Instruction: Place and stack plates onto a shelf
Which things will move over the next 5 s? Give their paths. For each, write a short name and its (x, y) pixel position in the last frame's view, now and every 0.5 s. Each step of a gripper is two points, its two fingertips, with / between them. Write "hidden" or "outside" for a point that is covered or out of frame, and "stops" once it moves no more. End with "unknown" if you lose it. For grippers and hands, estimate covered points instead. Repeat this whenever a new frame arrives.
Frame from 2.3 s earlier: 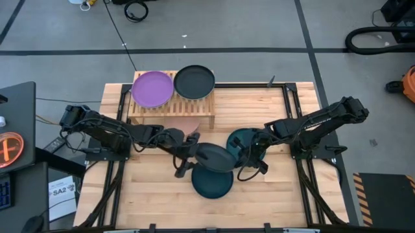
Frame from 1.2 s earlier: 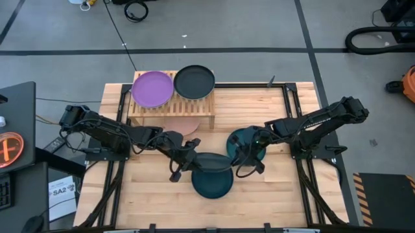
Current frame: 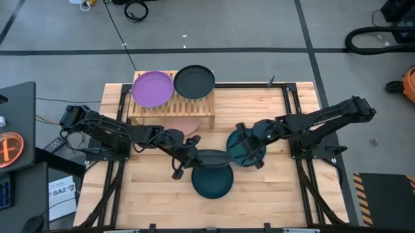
gray-blue plate: (212, 159) (215, 154) (217, 150) (194, 101) (168, 74) (150, 78) (150, 83) (150, 85) (150, 85) (152, 87) (152, 88)
robot's left gripper: (205, 167)/(205, 168) (206, 167)/(205, 168) (210, 158)/(210, 158) (199, 118)/(199, 118) (168, 80)/(168, 81) (159, 90)/(159, 90) (160, 92)/(160, 93) (161, 93)/(161, 94) (160, 93)/(161, 94) (159, 91)/(163, 96) (158, 89)/(164, 97)
robot's right gripper: (233, 159)/(229, 150) (256, 139)/(255, 130) (254, 143)/(253, 135) (254, 146)/(253, 138) stops

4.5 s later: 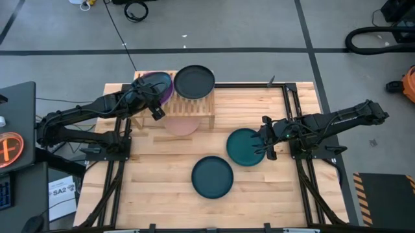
robot's left gripper: (159, 91)/(163, 96) (158, 89)/(164, 97) (159, 89)/(164, 97) (162, 83)/(168, 91) (177, 101)/(179, 110) (184, 141)/(182, 150) (190, 152)/(189, 161) (190, 140)/(192, 149) (186, 133)/(191, 140) (186, 129)/(191, 135) (187, 130)/(191, 135)

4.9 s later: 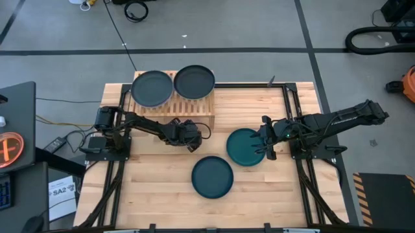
pink plate: (182, 120) (182, 120) (183, 124) (185, 133) (186, 141) (189, 148) (193, 159) (203, 164) (209, 167) stops
robot's left gripper: (187, 129)/(191, 135) (188, 134)/(190, 136) (189, 139)/(190, 140) (191, 149)/(191, 150) (191, 158)/(191, 158) (190, 161)/(190, 161) (188, 170)/(188, 170) (190, 177)/(190, 178) stops
robot's right gripper: (251, 146)/(250, 138) (251, 146)/(250, 138) (251, 146)/(250, 138) (251, 146)/(250, 138) (251, 146)/(250, 138) (250, 146)/(249, 137) (248, 145)/(247, 136) (246, 146)/(244, 138) (246, 150)/(243, 141) (241, 156)/(237, 147) (237, 159)/(231, 151)

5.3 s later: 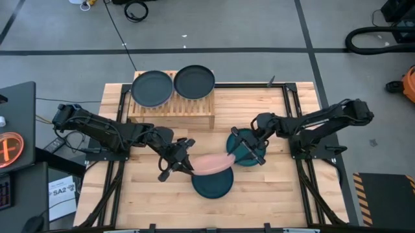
pink plate: (213, 164) (213, 161) (214, 161) (216, 162) (219, 159) (224, 154) (228, 150) (239, 131) (241, 117) (230, 108) (215, 96)
robot's left gripper: (195, 175)/(195, 175) (197, 172)/(197, 172) (197, 171)/(197, 171) (199, 168)/(198, 170) (200, 165)/(199, 168) (202, 160)/(199, 168) (202, 157)/(200, 165) (201, 157)/(199, 165) (199, 157)/(196, 165) (192, 157)/(189, 165) (185, 152)/(183, 159)
robot's right gripper: (234, 163)/(228, 156) (234, 165)/(228, 158) (232, 163)/(229, 159) (233, 164)/(232, 163) (233, 163)/(232, 162) (233, 160)/(232, 160) (242, 155)/(242, 154) (251, 141)/(251, 140) (251, 127)/(251, 126) (238, 121)/(238, 120) (224, 111)/(224, 110)

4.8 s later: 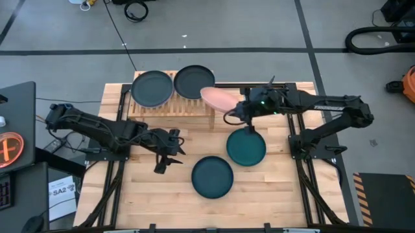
pink plate: (220, 100) (206, 88) (199, 83) (196, 82) (194, 82) stops
robot's right gripper: (229, 115)/(229, 114) (215, 105)/(215, 104) (202, 93)/(202, 92) (202, 92)/(202, 91) (200, 95)/(200, 94) (200, 94)/(199, 93) (200, 96)/(199, 91) (200, 96)/(199, 90) (194, 90)/(193, 83) (194, 89)/(194, 82) (204, 99)/(204, 92)

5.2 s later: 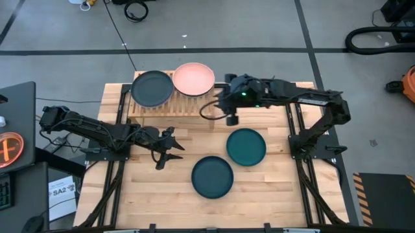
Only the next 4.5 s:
robot's right gripper: (213, 105)/(213, 97) (244, 110)/(245, 103) (252, 118)/(253, 112) (251, 127)/(253, 121) (253, 131)/(255, 126) (254, 132)/(256, 128) (256, 135)/(258, 131) (255, 135)/(257, 131) (255, 134)/(256, 133) (252, 133)/(252, 133)

